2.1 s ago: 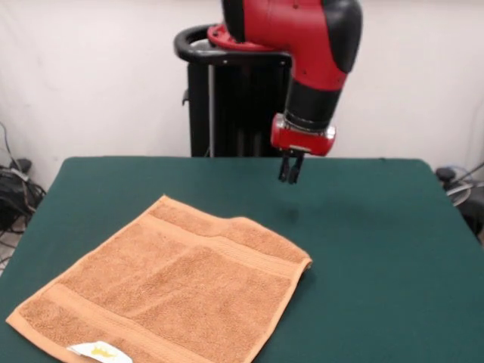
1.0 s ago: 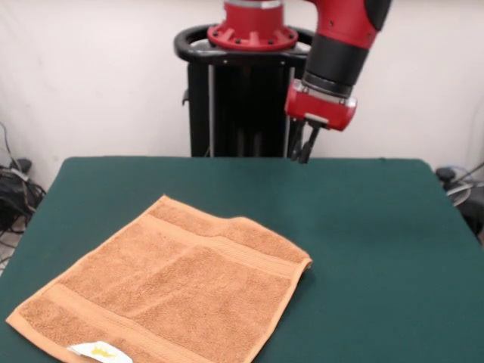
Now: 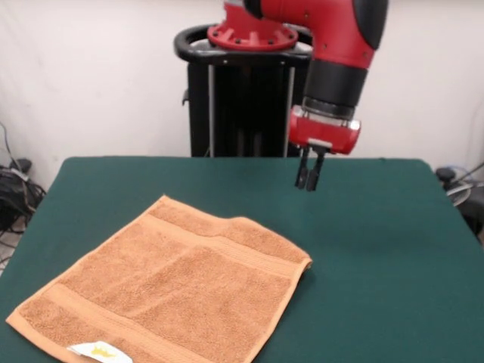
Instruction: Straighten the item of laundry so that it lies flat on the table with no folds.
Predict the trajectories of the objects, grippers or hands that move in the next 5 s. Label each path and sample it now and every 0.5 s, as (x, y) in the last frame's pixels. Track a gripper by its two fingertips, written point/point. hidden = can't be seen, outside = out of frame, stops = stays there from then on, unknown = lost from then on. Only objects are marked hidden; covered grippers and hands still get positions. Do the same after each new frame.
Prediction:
gripper: (308, 188)/(308, 188) (310, 207)/(310, 207) (300, 221)/(300, 221) (314, 209)/(314, 209) (319, 201)/(319, 201) (293, 217)/(293, 217) (256, 228)/(256, 228) (226, 249)/(226, 249) (227, 259)/(227, 259) stops

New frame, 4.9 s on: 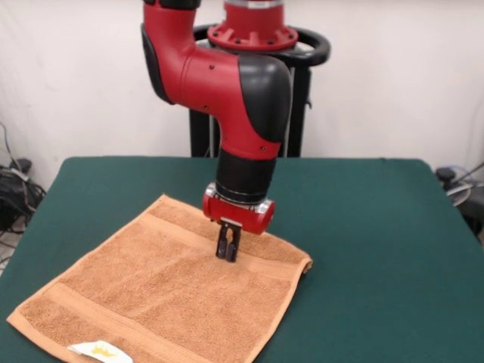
orange towel: (172, 294) (175, 293) (182, 288) stops
gripper: (229, 258)/(229, 258) (234, 256)/(234, 256) (250, 248)/(250, 248) (271, 229)/(271, 229) (278, 216)/(278, 216) (283, 186)/(283, 186) (289, 176)/(289, 176) (322, 174)/(322, 174) (371, 190)/(371, 190) (371, 200)/(371, 200) (372, 175)/(372, 175)

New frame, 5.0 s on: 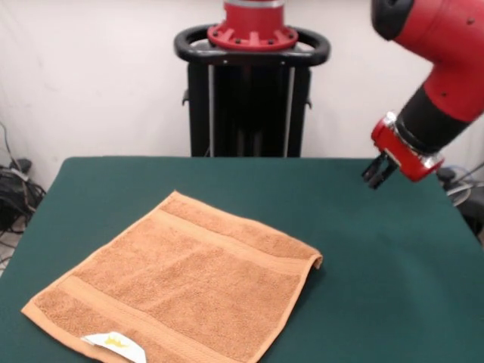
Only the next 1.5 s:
gripper: (374, 173)/(374, 173) (366, 184)/(366, 184) (334, 196)/(334, 196) (315, 203)/(315, 203)

